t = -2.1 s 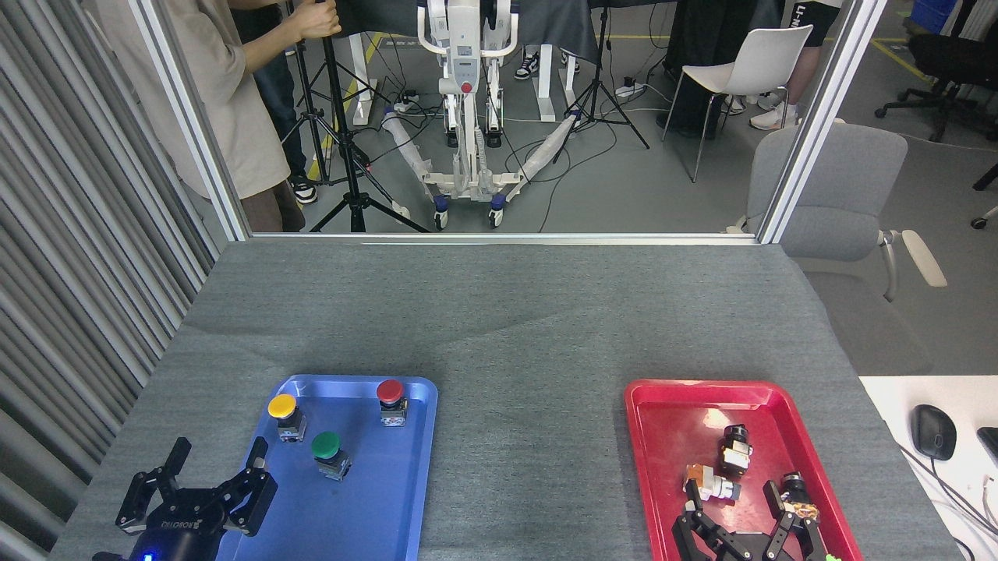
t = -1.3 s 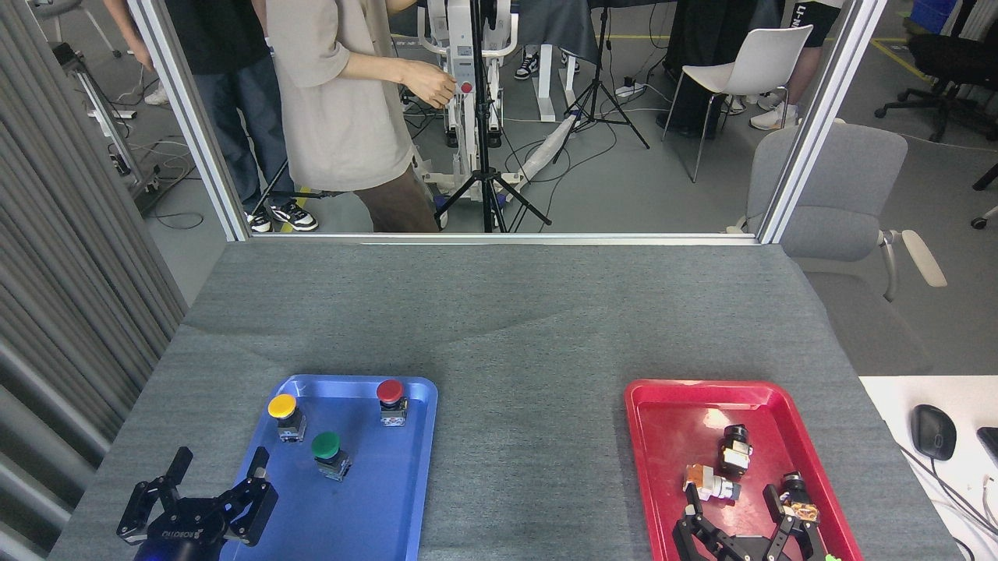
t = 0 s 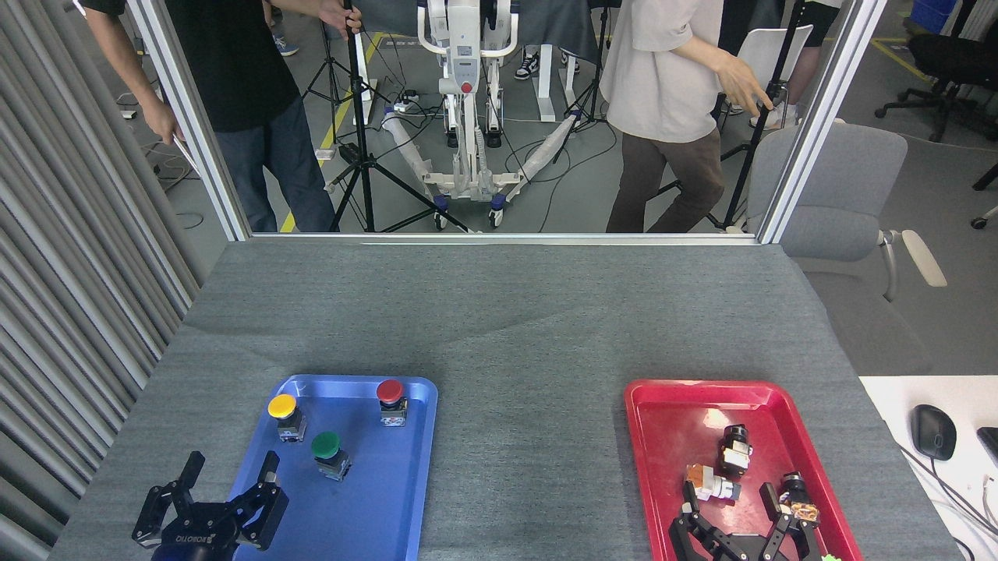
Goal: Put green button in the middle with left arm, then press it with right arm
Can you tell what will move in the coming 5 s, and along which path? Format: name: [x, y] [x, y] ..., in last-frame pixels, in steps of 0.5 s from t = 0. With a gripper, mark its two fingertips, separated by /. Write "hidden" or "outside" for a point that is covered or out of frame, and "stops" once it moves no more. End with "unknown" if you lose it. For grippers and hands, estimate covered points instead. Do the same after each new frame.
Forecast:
green push button: [329, 455] [329, 455] [329, 455] [329, 455] [329, 455] [329, 455] [329, 455] [331, 454] [334, 452] [334, 430] [491, 409]
robot's left gripper: [200, 448]/[268, 447] [219, 458]/[285, 458] [223, 457]/[288, 457] [223, 458]/[288, 458] [266, 456]/[328, 464] [288, 469]/[347, 475] [303, 452]/[360, 458] [330, 439]/[343, 441] [334, 437]/[342, 438] [333, 410]/[343, 411] [498, 386]/[507, 390]

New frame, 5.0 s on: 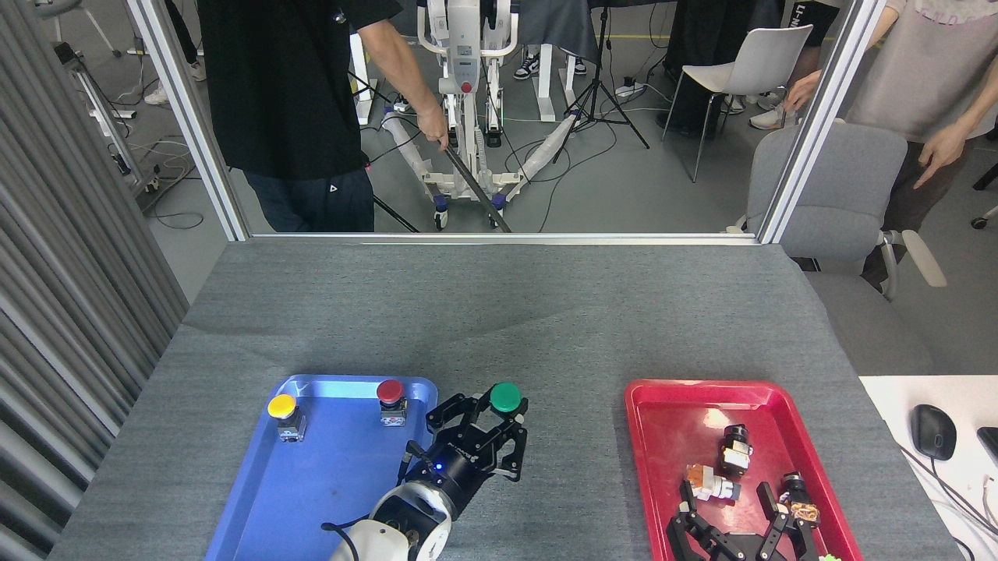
green push button: [505, 407] [544, 413] [545, 421] [538, 426] [531, 437] [527, 449] stops
robot's left gripper: [507, 386]/[516, 391] [547, 393]/[556, 398] [544, 400]/[553, 405] [543, 406]/[551, 410] [530, 422]/[542, 428] [503, 428]/[553, 452] [473, 399]/[529, 422] [267, 430]/[337, 431] [239, 433]/[310, 432] stops
robot's right gripper: [759, 484]/[687, 484] [758, 485]/[687, 484] [752, 485]/[681, 483] [750, 485]/[679, 483] [751, 485]/[680, 484] [750, 486]/[680, 485] [748, 487]/[678, 485] [724, 471]/[674, 471] [611, 439]/[611, 439] [530, 423]/[530, 423] [534, 431]/[534, 431]

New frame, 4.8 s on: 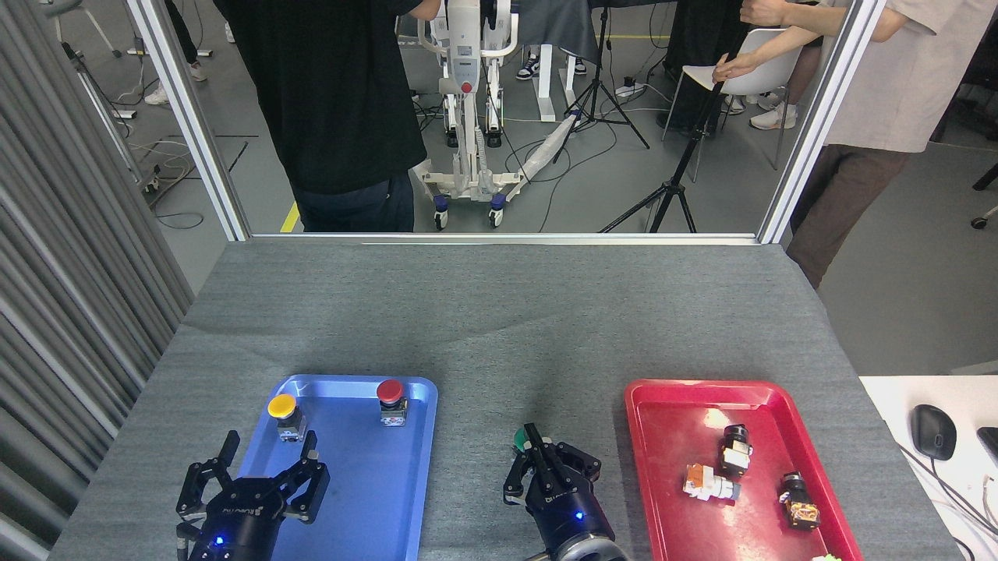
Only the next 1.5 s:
robot's right gripper: [530, 429]/[530, 429] [537, 440]/[537, 440] [541, 444]/[541, 444] [658, 441]/[593, 445]

